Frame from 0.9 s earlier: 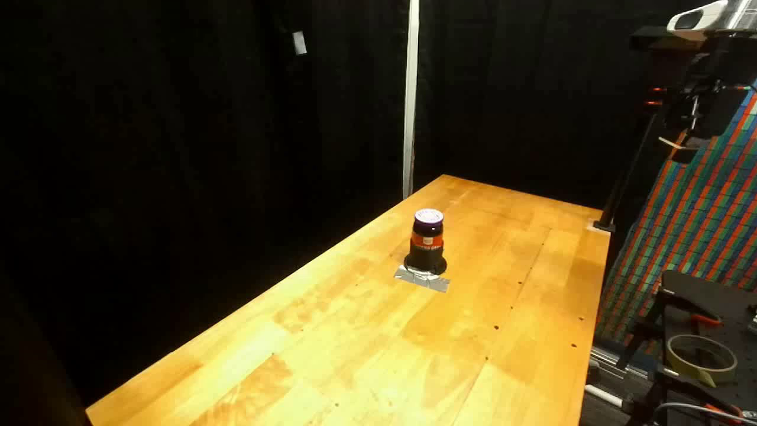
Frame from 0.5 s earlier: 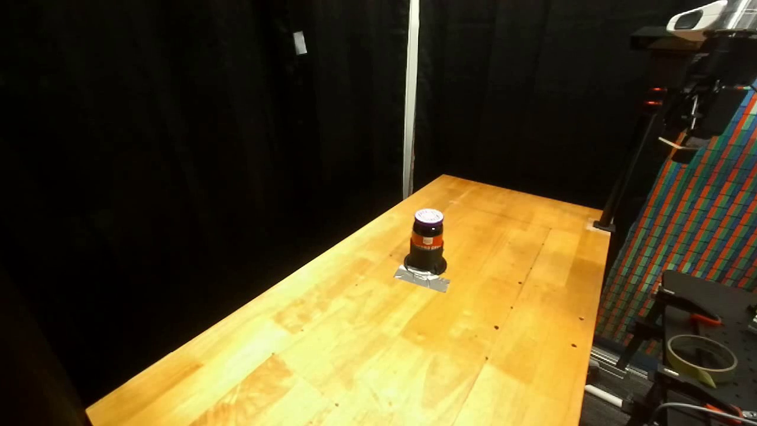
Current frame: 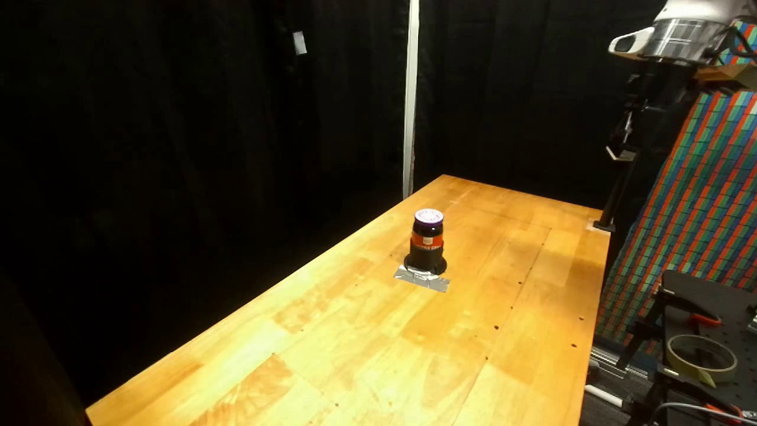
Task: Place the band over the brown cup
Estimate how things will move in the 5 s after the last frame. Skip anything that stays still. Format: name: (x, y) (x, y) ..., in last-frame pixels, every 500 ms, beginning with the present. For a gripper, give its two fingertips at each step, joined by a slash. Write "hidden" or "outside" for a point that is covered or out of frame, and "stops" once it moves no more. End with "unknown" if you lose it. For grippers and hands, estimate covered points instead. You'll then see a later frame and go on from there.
thin rubber band: (617, 155) (535, 173) (463, 190) (422, 205) (404, 208) (409, 211) (418, 217) (425, 219) (436, 222) (443, 228) (444, 232)
gripper: (608, 159)/(617, 171) (533, 177)/(532, 188) (458, 190)/(452, 201) (415, 206)/(407, 217) (407, 208)/(399, 220) (414, 210)/(406, 222) (423, 218)/(417, 231) (430, 219)/(425, 235) (453, 217)/(445, 236) (469, 225)/(462, 246) (469, 231)/(462, 252)

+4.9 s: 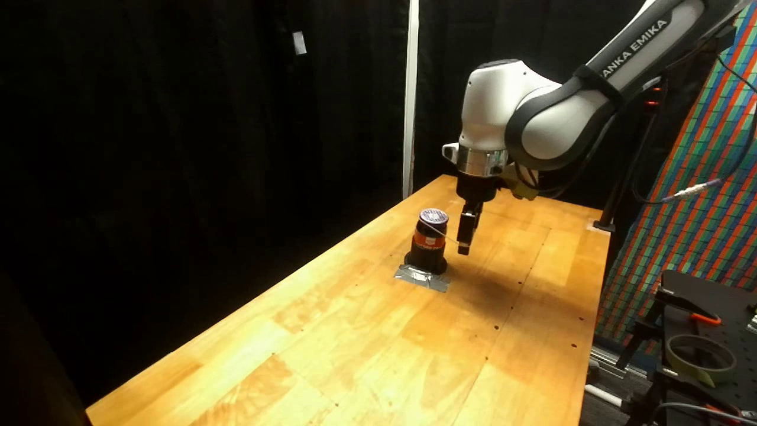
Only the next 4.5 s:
thin rubber band: (445, 232) (440, 232) (440, 230) (439, 227) (441, 228) (436, 227) (429, 226) stops
gripper: (470, 231)/(463, 253) (459, 229)/(452, 250) (457, 235)/(452, 248) (456, 238)/(455, 242) (461, 247)/(459, 251) (453, 233)/(450, 238) (458, 230)/(454, 235) (467, 226)/(459, 240) (487, 190)/(477, 214) (493, 178)/(486, 201)

